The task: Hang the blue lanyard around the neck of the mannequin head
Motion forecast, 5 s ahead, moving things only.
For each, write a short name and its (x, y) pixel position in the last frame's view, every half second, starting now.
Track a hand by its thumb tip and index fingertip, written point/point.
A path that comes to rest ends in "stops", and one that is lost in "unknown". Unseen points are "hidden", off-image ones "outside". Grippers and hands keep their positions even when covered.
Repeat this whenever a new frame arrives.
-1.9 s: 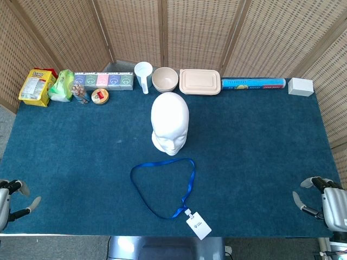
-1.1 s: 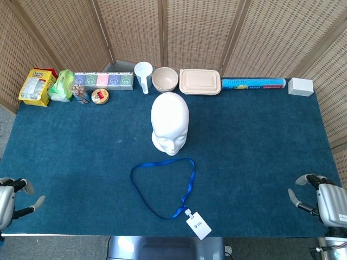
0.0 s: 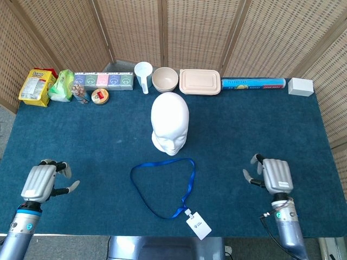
left robot hand: (79, 181)/(70, 177) (82, 177)/(73, 173) (84, 172)/(76, 168) (85, 170)/(78, 165) (84, 171)/(76, 167) (82, 172)/(75, 167) (81, 173)/(73, 168) (80, 173)/(73, 167) stops
right robot hand: (244, 170)/(252, 162) (221, 169)/(229, 161) (208, 170)/(216, 162) (196, 171)/(204, 163) (192, 170)/(200, 162) (188, 170)/(196, 162) (188, 168)/(196, 161) (190, 170)/(196, 162) (196, 170)/(198, 164) (194, 169)/(196, 164) (192, 169)/(193, 164)

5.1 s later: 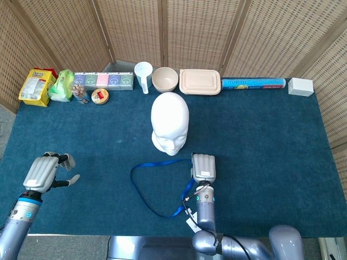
left robot hand: (79, 175)/(74, 167) (79, 175)/(73, 166) (78, 175)/(73, 166) (78, 175)/(72, 166) (78, 172)/(72, 163) (90, 170)/(86, 161) (112, 168)/(109, 161) (129, 170)/(125, 163) (135, 171)/(131, 165) stops

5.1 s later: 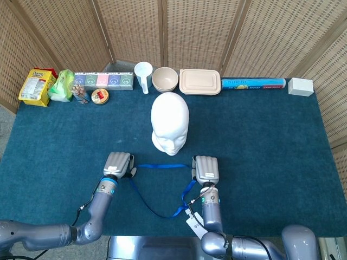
blue lanyard with white badge: (173, 197) (173, 195) (175, 188) (173, 160) (171, 145) (166, 133) (163, 128) (164, 122) (166, 119) stops
left robot hand: (135, 168)/(132, 167) (132, 164)/(129, 164) (131, 159)/(128, 158) (132, 141)/(128, 139) (131, 123)/(127, 122) (126, 111)/(122, 110) (123, 102)/(119, 101) (124, 95)/(120, 95) (130, 92)/(126, 91) (135, 91)/(131, 91) (138, 92)/(134, 93)
right robot hand: (194, 170)/(194, 167) (197, 166)/(198, 163) (202, 159)/(203, 157) (205, 146)/(206, 144) (210, 133)/(211, 131) (204, 125)/(204, 122) (199, 115)/(199, 112) (198, 103)/(198, 100) (197, 96)/(197, 93) (198, 92)/(198, 89) (199, 91)/(199, 88)

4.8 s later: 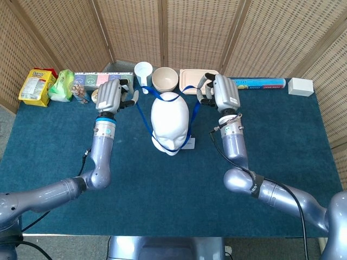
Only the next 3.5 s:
blue lanyard with white badge: (168, 118) (169, 119) (172, 136) stops
left robot hand: (137, 91)/(133, 92) (140, 94)/(136, 94) (144, 103)/(139, 87) (133, 111)/(128, 93) (100, 129)/(96, 112) (65, 149)/(59, 131) (43, 174)/(36, 155) (33, 196)/(25, 178)
right robot hand: (198, 90)/(198, 87) (201, 92)/(201, 89) (199, 96)/(198, 83) (206, 96)/(206, 81) (228, 112)/(228, 96) (250, 138)/(250, 123) (272, 162)/(272, 149) (286, 183)/(286, 170)

